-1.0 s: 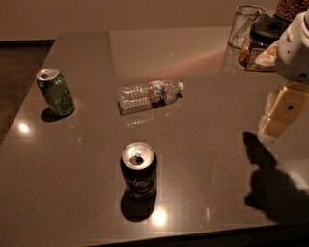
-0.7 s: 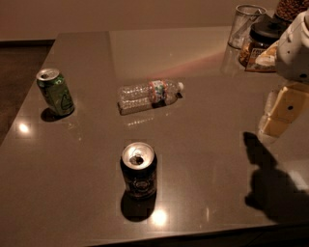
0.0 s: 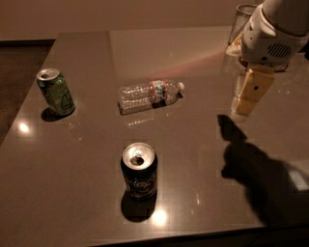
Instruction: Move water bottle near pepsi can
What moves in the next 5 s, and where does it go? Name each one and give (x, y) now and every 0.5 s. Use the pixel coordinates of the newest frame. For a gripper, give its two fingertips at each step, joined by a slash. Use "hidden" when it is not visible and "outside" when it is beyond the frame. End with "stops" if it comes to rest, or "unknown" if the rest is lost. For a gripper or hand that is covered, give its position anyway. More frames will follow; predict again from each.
clear plastic water bottle: (149, 94) (149, 94) (149, 94) (149, 94) (149, 94) (149, 94) (148, 97) (151, 100) (155, 108) (151, 128) (151, 138)
robot gripper: (238, 117)/(227, 52) (218, 108)/(207, 50) (200, 102)/(189, 47) (185, 101)/(174, 51) (172, 104)/(159, 58) (167, 110)/(155, 73) (163, 109)/(157, 87) (166, 110)/(159, 90) (173, 119)/(165, 96) (169, 140)/(160, 115) (170, 151)/(161, 125)

